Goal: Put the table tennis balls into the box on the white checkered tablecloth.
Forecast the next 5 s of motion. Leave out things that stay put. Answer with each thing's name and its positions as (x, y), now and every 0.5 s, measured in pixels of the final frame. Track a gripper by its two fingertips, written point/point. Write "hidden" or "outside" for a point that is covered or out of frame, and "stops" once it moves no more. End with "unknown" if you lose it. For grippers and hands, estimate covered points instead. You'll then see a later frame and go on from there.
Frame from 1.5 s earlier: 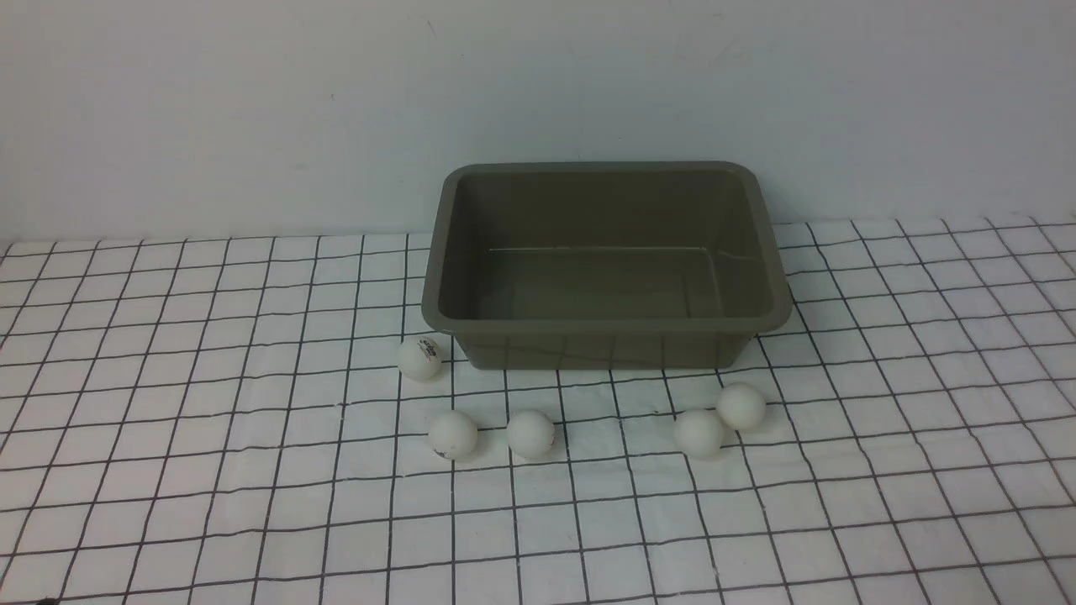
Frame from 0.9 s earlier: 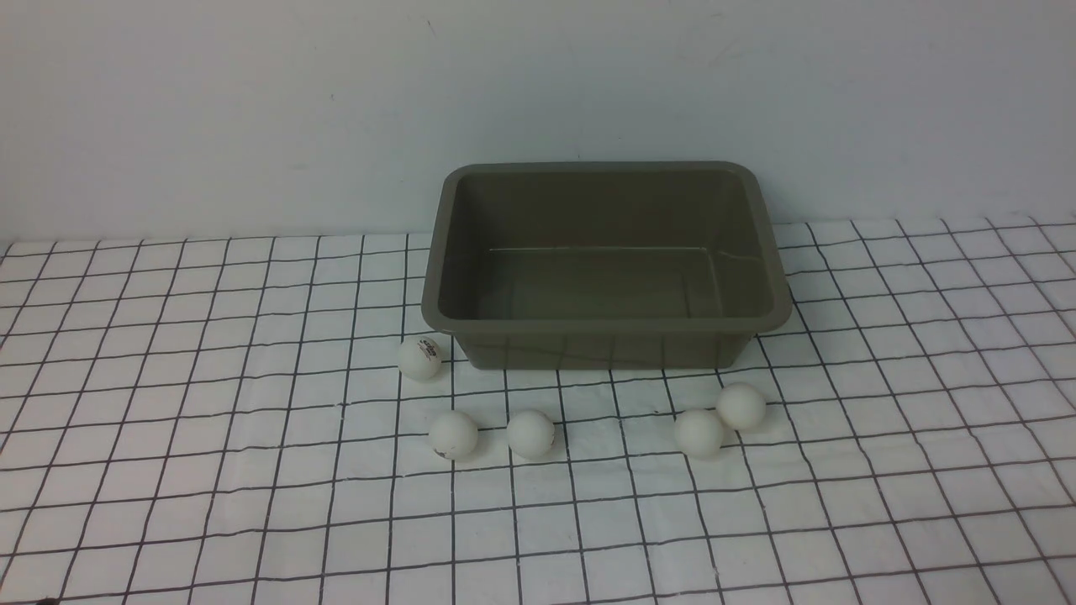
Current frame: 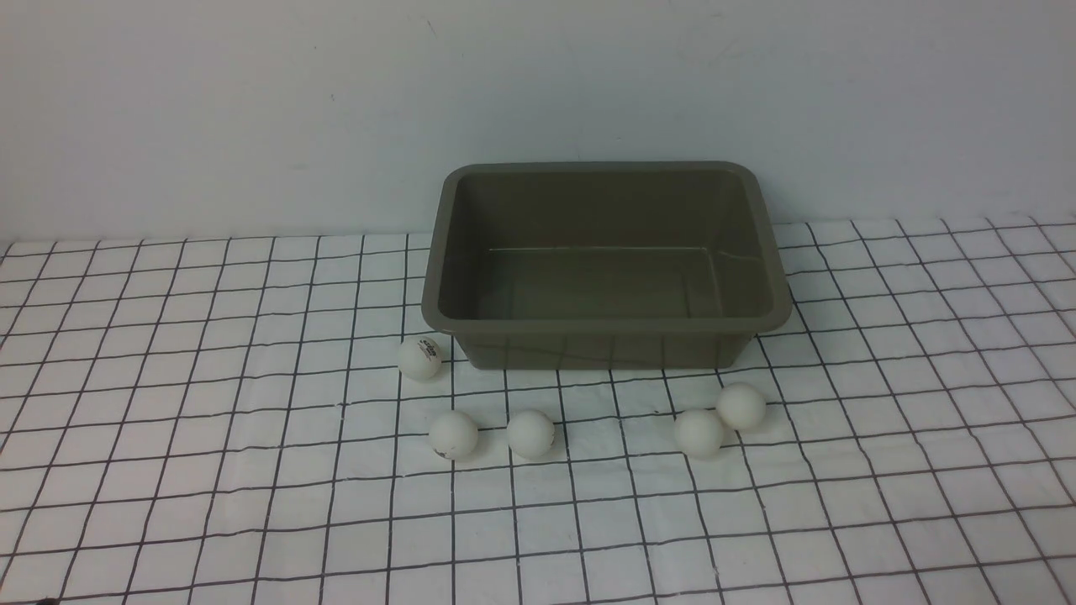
robot's left gripper: outside outside outside outside outside (6, 575)/(58, 571) (8, 548)/(50, 538) outside/(22, 505) (45, 534)/(130, 564) (71, 421)/(158, 446) (107, 414)/(186, 445)
robot's right gripper: outside outside outside outside outside outside outside outside outside (1023, 408)/outside (879, 429)/(929, 410)

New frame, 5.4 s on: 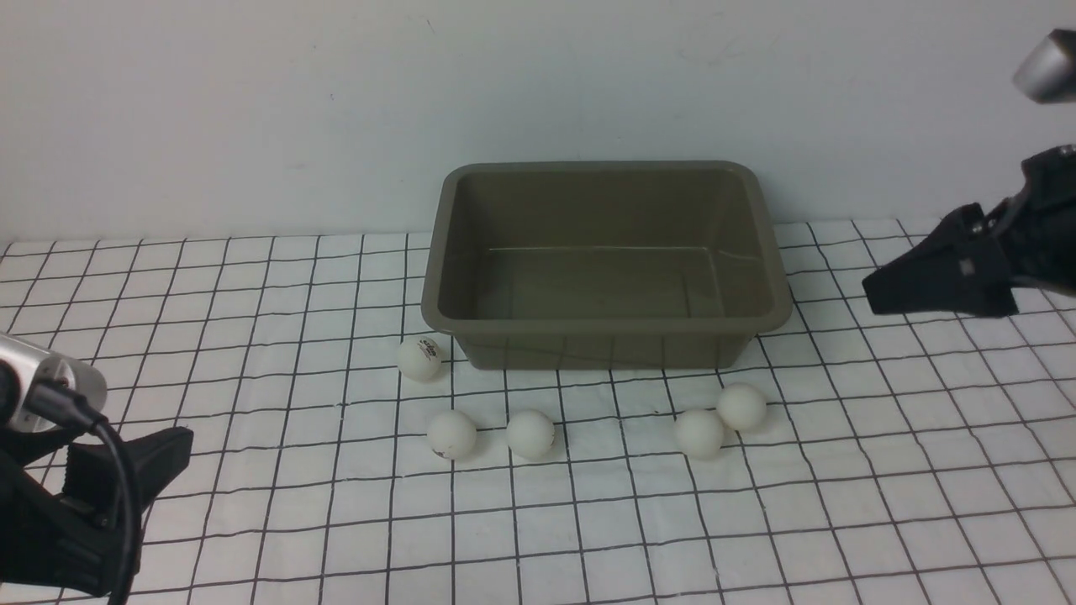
white table tennis ball: (741, 407) (741, 407) (741, 407) (741, 407) (741, 407) (741, 407) hidden (791, 323) (759, 323) (727, 324) (715, 327)
robot's right gripper: (867, 299)/(910, 285) (839, 320)/(882, 308) (744, 384)/(786, 359) (723, 406)/(768, 389) (713, 395)/(758, 381) (718, 410)/(751, 400) (804, 398)/(838, 381) (763, 313)/(797, 301) (695, 224)/(724, 213) (689, 222)/(736, 197) (837, 89)/(897, 60)

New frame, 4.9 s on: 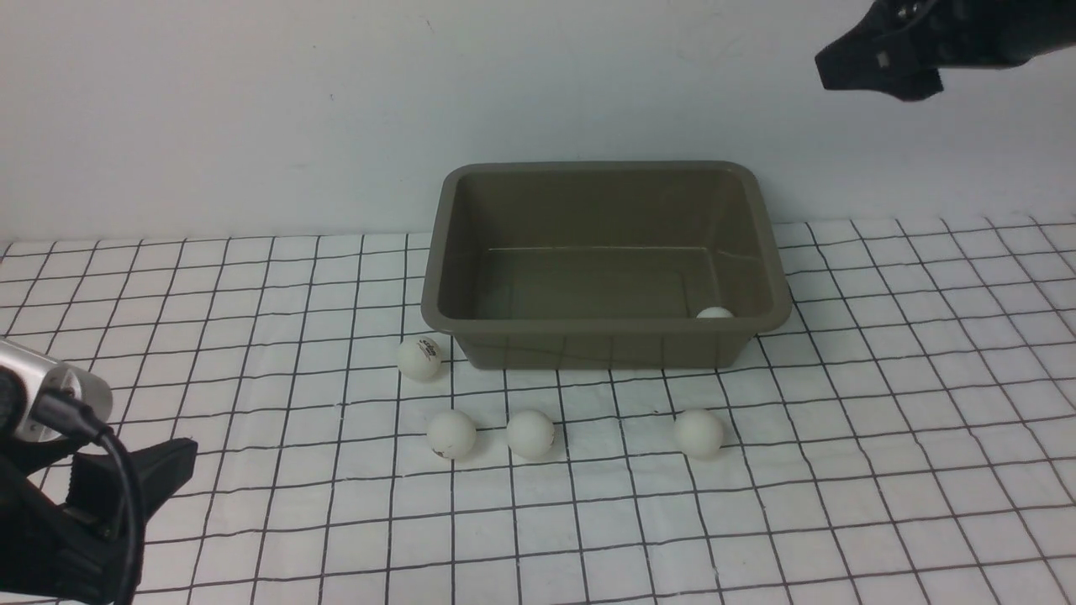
white table tennis ball: (699, 432) (699, 432) (699, 432) (699, 432) hidden hidden (701, 255) (681, 239) (653, 278) (625, 295) (601, 272)
robot's left gripper: (110, 420)/(189, 453) (110, 420)/(189, 453) (110, 420)/(189, 453) (110, 420)/(189, 453) (110, 420)/(189, 453) (110, 420)/(189, 453) (110, 420)/(189, 454) (111, 420)/(189, 454) (111, 421)/(189, 455) (161, 432)/(231, 477) (265, 380)/(316, 421)
robot's right gripper: (823, 78)/(883, 49) (827, 161)/(885, 134) (730, 399)/(786, 373) (692, 436)/(742, 411) (682, 457)/(730, 432) (662, 443)/(704, 421) (663, 386)/(697, 365) (692, 223)/(730, 206) (644, 248)/(686, 225) (728, 8)/outside (771, 167)/(818, 114)

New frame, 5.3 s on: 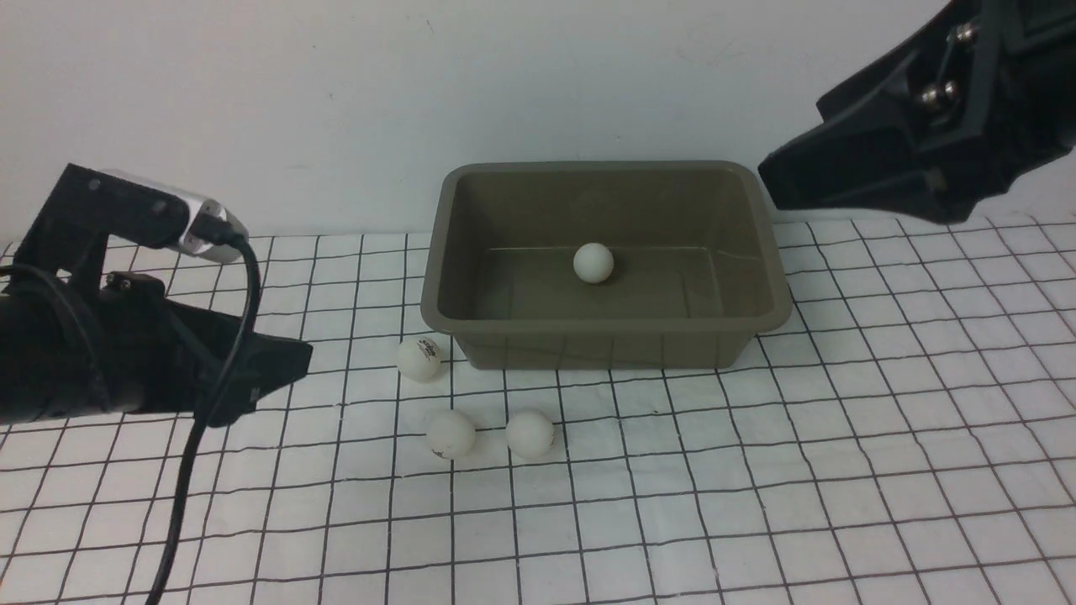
white table tennis ball: (594, 262) (598, 268) (617, 281) (637, 294) (647, 295) (647, 287) stops
white table tennis ball with logo: (420, 356) (420, 356) (420, 356) (420, 356) hidden (417, 341) hidden hidden (529, 315) (637, 333) (645, 336)
robot's left gripper: (250, 328)/(305, 349) (308, 309)/(351, 333) (350, 324)/(387, 352) (385, 326)/(425, 359) (387, 328)/(426, 364) (402, 335)/(430, 361) (358, 244)/(386, 267) (457, 229)/(476, 257) (418, 200)/(452, 230) (325, 240)/(346, 260) (349, 404)/(367, 413)
robot's right gripper: (771, 182)/(816, 130) (771, 184)/(816, 133) (770, 181)/(815, 132) (770, 183)/(815, 133) (771, 184)/(815, 135) (771, 185)/(815, 136) (773, 205)/(815, 155) (774, 209)/(815, 159) (774, 208)/(816, 160) (774, 208)/(816, 159) (769, 200)/(811, 151)

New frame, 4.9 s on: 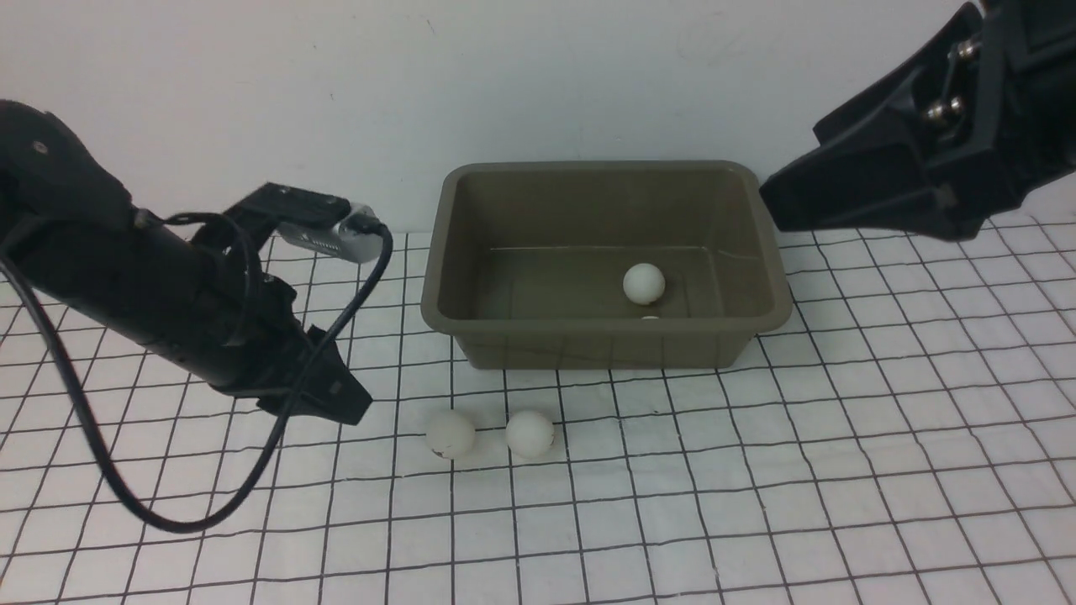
white table tennis ball with logo: (649, 336) (626, 333) (621, 331) (627, 331) (635, 331) stops
white table tennis ball: (452, 434) (452, 434) hidden hidden (508, 244) (546, 271) (585, 245) (620, 245) (654, 245) (670, 244) (667, 244)
robot's left gripper: (338, 397)/(355, 406) (438, 425)/(468, 448) (452, 423)/(479, 443) (466, 271)/(494, 300) (504, 215)/(541, 249) (483, 195)/(524, 230) (346, 243)/(387, 260) (490, 432)/(525, 455) (514, 420)/(564, 448) (510, 413)/(559, 437) (515, 412)/(550, 430)
robot's right gripper: (772, 204)/(813, 154) (762, 190)/(805, 143) (763, 200)/(805, 154) (763, 198)/(804, 151) (763, 198)/(804, 150) (763, 202)/(804, 154) (764, 202)/(803, 150) (762, 190)/(802, 138) (762, 193)/(802, 143) (755, 188)/(795, 139) (754, 185)/(795, 137)

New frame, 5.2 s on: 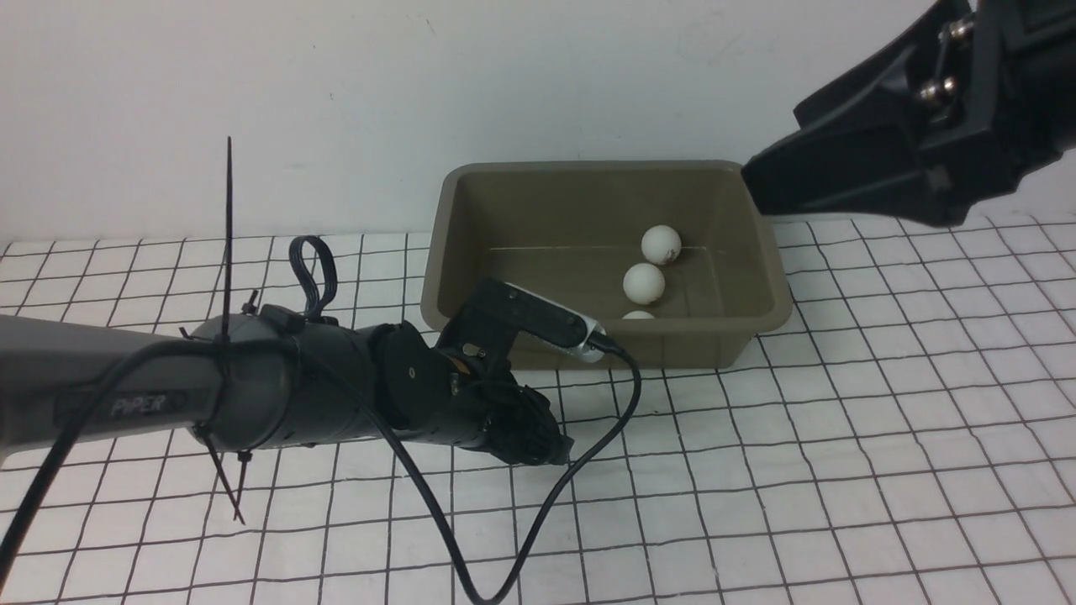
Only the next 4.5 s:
white table tennis ball: (661, 244) (637, 250) (630, 250) (642, 252) stops
white table tennis ball: hidden (535, 344) (499, 262) (545, 331) (568, 331) (583, 331) (583, 331) (578, 331) (564, 331) (548, 331)
robot's left gripper: (518, 412)/(548, 427) (529, 375)/(560, 395) (501, 247)/(529, 272) (527, 199)/(575, 230) (476, 135)/(505, 160) (449, 135)/(479, 159) (462, 168)/(490, 193) (463, 172)/(491, 196) (464, 173)/(491, 196) (467, 184)/(493, 208)
robot's right gripper: (754, 185)/(795, 137) (753, 185)/(794, 136) (751, 173)/(793, 125) (752, 178)/(793, 130) (1009, 47)/outside outside (1073, 462)/outside (1067, 483)/outside outside outside

